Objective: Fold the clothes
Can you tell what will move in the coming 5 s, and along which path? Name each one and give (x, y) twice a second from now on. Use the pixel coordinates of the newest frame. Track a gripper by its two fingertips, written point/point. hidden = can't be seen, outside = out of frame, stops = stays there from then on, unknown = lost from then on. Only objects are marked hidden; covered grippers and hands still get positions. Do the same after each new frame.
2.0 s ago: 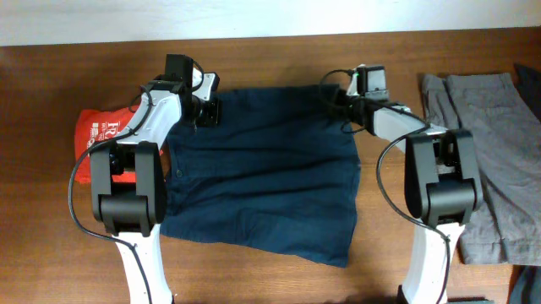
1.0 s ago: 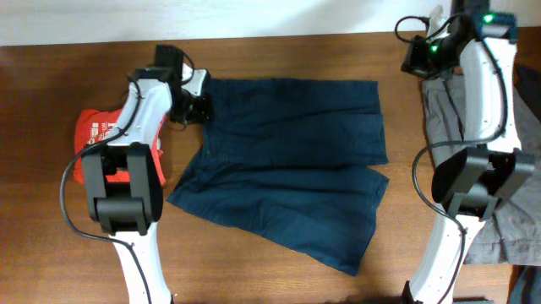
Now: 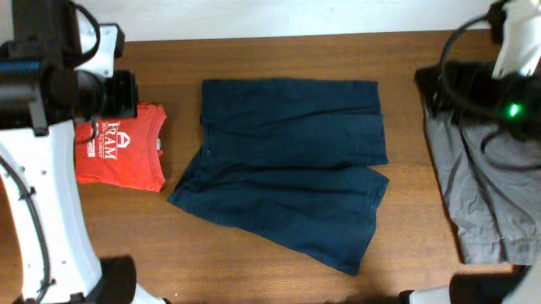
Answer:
robot's left gripper: (126, 104)/(137, 103) (160, 174)/(171, 172) (174, 205)/(191, 202) (174, 203)/(191, 199) (174, 203)/(191, 199) (167, 200)/(187, 196) (166, 201)/(179, 197) (175, 199)/(175, 199) stops
robot's right gripper: (413, 78)/(449, 75) (361, 175)/(392, 177) (348, 258)/(374, 266) (340, 270)/(356, 278) (366, 279)/(367, 280) (351, 271)/(369, 278) (341, 268)/(360, 276) (330, 264)/(346, 272) (342, 269)/(350, 272) (336, 276)/(352, 286) (349, 276)/(349, 276)

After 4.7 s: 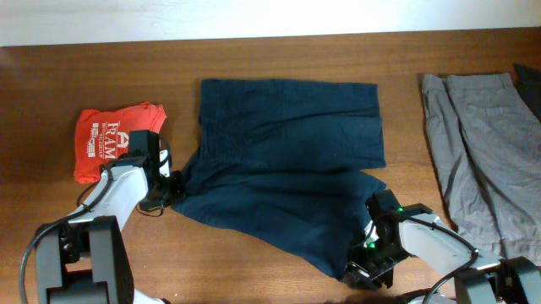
navy blue shorts: (287, 168) (285, 162) (282, 157) (278, 155) (265, 168) (265, 167) (262, 165) (260, 165) (260, 165) (279, 166) (292, 166)
robot's left gripper: (175, 199)/(175, 199) (173, 203)/(173, 203) (178, 214)/(178, 214) (167, 196)/(167, 196) (144, 192)/(144, 192) (153, 173)/(153, 173) (155, 157)/(157, 156) (149, 152)/(158, 149) (170, 147)/(173, 147) (205, 171)/(208, 171) (210, 170)/(213, 170)
robot's right gripper: (340, 280)/(349, 286) (364, 252)/(365, 252) (385, 233)/(385, 233) (397, 213)/(397, 213) (410, 170)/(410, 170) (369, 116)/(369, 116) (354, 108)/(361, 110) (364, 145)/(381, 153) (346, 174)/(357, 176) (396, 188)/(398, 189) (392, 166)/(396, 167)

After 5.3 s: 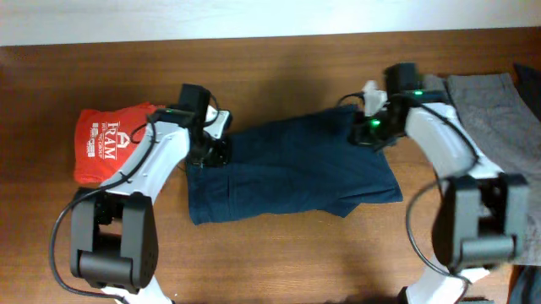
navy blue shorts: (292, 166) (296, 165) (289, 168) (287, 168) (284, 169) (281, 169) (282, 169) (282, 169) (295, 169) stops
robot's left gripper: (225, 160)/(228, 160) (212, 187)/(214, 187) (203, 187)/(203, 187) (231, 135)/(234, 135) (226, 147)/(228, 147) (203, 130)/(207, 131) (157, 141)/(169, 140) (156, 160)/(169, 157) (184, 190)/(203, 181) (201, 193)/(219, 179) (178, 195)/(194, 177)
robot's right gripper: (348, 138)/(348, 138) (352, 127)/(352, 127) (375, 131)/(380, 134) (356, 163)/(361, 164) (343, 205)/(348, 206) (352, 198)/(359, 200) (335, 181)/(346, 180) (326, 187)/(340, 188) (345, 184)/(359, 188) stops

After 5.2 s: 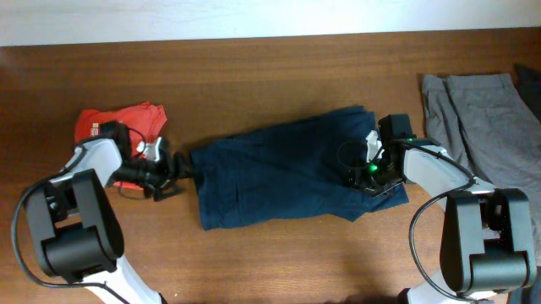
navy blue shorts: (297, 169) (297, 169) (298, 169) (279, 163) (230, 145) (260, 136) (264, 133) (255, 133) (234, 131) (236, 132) (238, 136)
robot's left gripper: (185, 189)/(202, 173) (205, 183)/(221, 173) (201, 187)/(219, 175) (208, 198)/(209, 198) (158, 133)/(160, 132) (209, 124)/(211, 124) (198, 123)/(199, 123) (183, 125)/(185, 125) (172, 123)/(174, 123) stops
robot's right gripper: (345, 184)/(359, 188) (345, 184)/(359, 188) (345, 185)/(359, 189) (345, 187)/(358, 190) (350, 157)/(365, 159) (353, 155)/(368, 158) (343, 154)/(344, 154) (325, 196)/(326, 196) (308, 155)/(308, 155) (308, 163)/(308, 163) (305, 209)/(306, 209)

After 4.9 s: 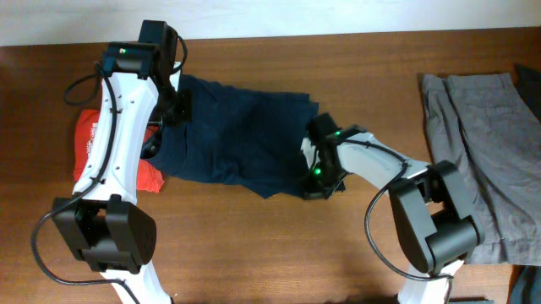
navy blue shorts: (238, 137) (242, 131) (276, 121) (278, 126) (274, 141) (270, 152) (280, 155) (274, 155) (258, 154) (242, 154) (249, 157)
robot's left gripper: (173, 123)/(174, 123) (191, 118)/(193, 118) (216, 119)/(218, 119) (212, 121)/(214, 121) (201, 119)/(208, 118) (164, 123)/(191, 119) (170, 146)/(197, 140) (187, 154)/(211, 141) (209, 150)/(209, 150) (172, 121)/(173, 121) (235, 127)/(236, 127)
robot's right gripper: (305, 199)/(305, 199) (308, 186)/(308, 186) (337, 131)/(337, 131) (334, 144)/(334, 144) (319, 187)/(319, 187) (332, 196)/(332, 196) (344, 195)/(345, 195) (344, 195)/(345, 195) (345, 195)/(345, 195) (349, 172)/(349, 172) (358, 162)/(358, 162)

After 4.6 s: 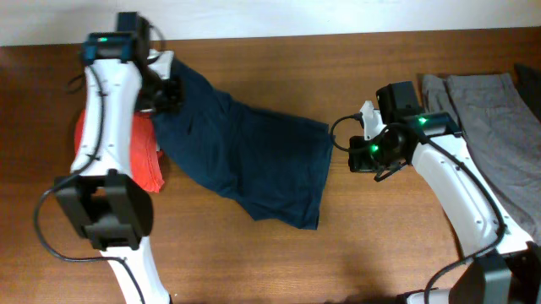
navy blue shorts: (239, 154) (252, 158) (265, 163) (277, 167) (282, 172) (298, 184) (290, 180) (280, 176) (316, 199) (295, 186) (269, 172)
robot's left gripper: (176, 112)/(177, 112) (244, 131)/(246, 131) (250, 133)/(251, 133) (213, 110)/(214, 111) (237, 113)/(239, 114) (274, 160)/(276, 161) (233, 109)/(234, 109) (250, 114)/(252, 114) (303, 167)/(305, 168) (253, 135)/(255, 136) (202, 117)/(204, 118)
robot's right gripper: (350, 164)/(351, 164) (368, 160)/(368, 160) (413, 164)/(413, 164) (388, 176)/(388, 176) (387, 175)/(387, 175) (386, 176)/(386, 177) (386, 177)/(386, 178) (386, 177)/(386, 178) (386, 178)/(386, 178) (383, 174)/(383, 174) (335, 170)/(335, 170)

